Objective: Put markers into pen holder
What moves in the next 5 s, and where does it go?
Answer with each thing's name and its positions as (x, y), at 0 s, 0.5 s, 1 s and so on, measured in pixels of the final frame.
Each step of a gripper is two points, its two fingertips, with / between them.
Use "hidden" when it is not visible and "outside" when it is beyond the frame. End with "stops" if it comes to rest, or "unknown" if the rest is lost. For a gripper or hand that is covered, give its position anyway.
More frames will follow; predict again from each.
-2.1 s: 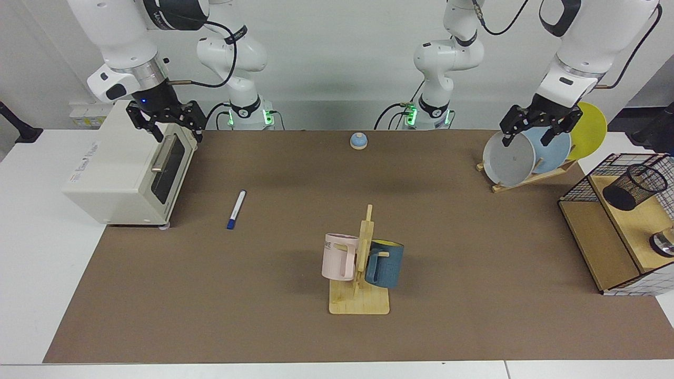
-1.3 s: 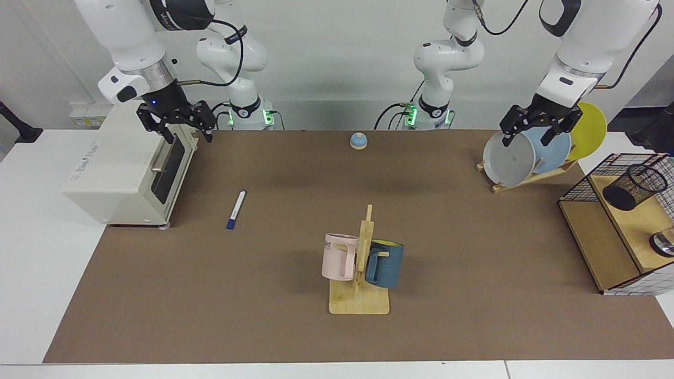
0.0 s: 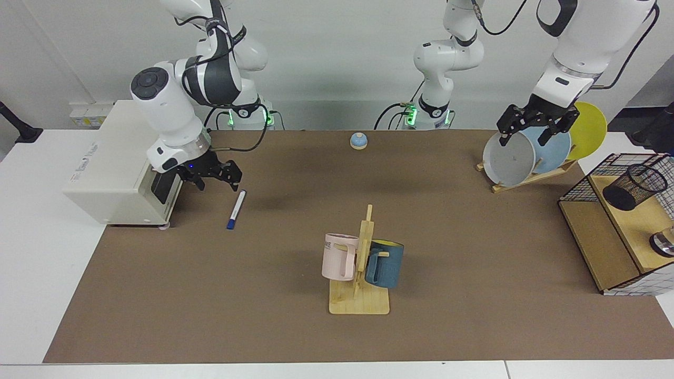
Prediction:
white marker with blue cap: (237, 210) (237, 210) (237, 210) (237, 210) (237, 210) (237, 210) (244, 201) (273, 176) (308, 155) (330, 146) (340, 147)
robot's left gripper: (502, 143)/(537, 143) (489, 143)/(523, 143) (480, 144)/(514, 152) (479, 144)/(512, 153) (479, 144)/(512, 153) (488, 139)/(524, 147) (474, 138)/(511, 150) (462, 132)/(490, 154) (421, 127)/(441, 152) (389, 123)/(398, 149) (363, 121)/(369, 146)
robot's right gripper: (211, 204)/(240, 205) (219, 219)/(247, 221) (217, 219)/(244, 222) (217, 220)/(242, 223) (229, 223)/(234, 223) (230, 223)/(235, 224) (237, 214)/(242, 216) (265, 185)/(269, 187) (301, 161)/(304, 164) (319, 152)/(321, 156) (326, 153)/(327, 158)

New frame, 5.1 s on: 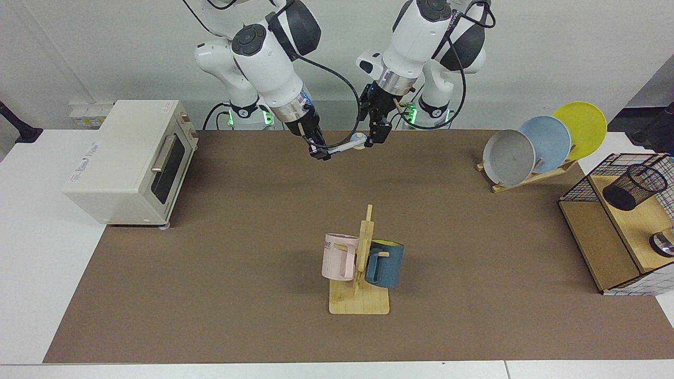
white marker with blue cap: (341, 147) (346, 145) (347, 145) (349, 146) (373, 153) (403, 161) (454, 169) (518, 176) (602, 182) (652, 179) (664, 172)
robot's left gripper: (360, 121)/(367, 146) (356, 128)/(362, 145) (360, 138)/(362, 143) (362, 140)/(364, 144) (373, 144)/(376, 148) (409, 150)/(412, 154) (478, 156)/(481, 160) (547, 158)/(550, 162) (627, 167)/(629, 172) outside outside
robot's right gripper: (327, 154)/(328, 158) (333, 151)/(334, 155) (333, 150)/(334, 154) (323, 139)/(332, 157) (252, 139)/(278, 151) (213, 143)/(247, 147) (198, 144)/(231, 149) stops

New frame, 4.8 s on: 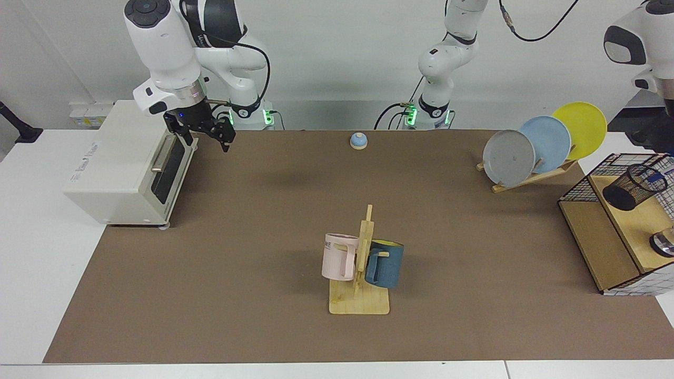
white marker with blue cap: (664, 172) (662, 174) (655, 184) stops
robot's left gripper: outside outside outside (649, 144)/(670, 167) (552, 148)/(591, 165) (501, 154)/(542, 160) (482, 150)/(519, 151) (483, 149)/(520, 151) (481, 148)/(518, 150) (473, 145)/(510, 148) (479, 145)/(516, 148)

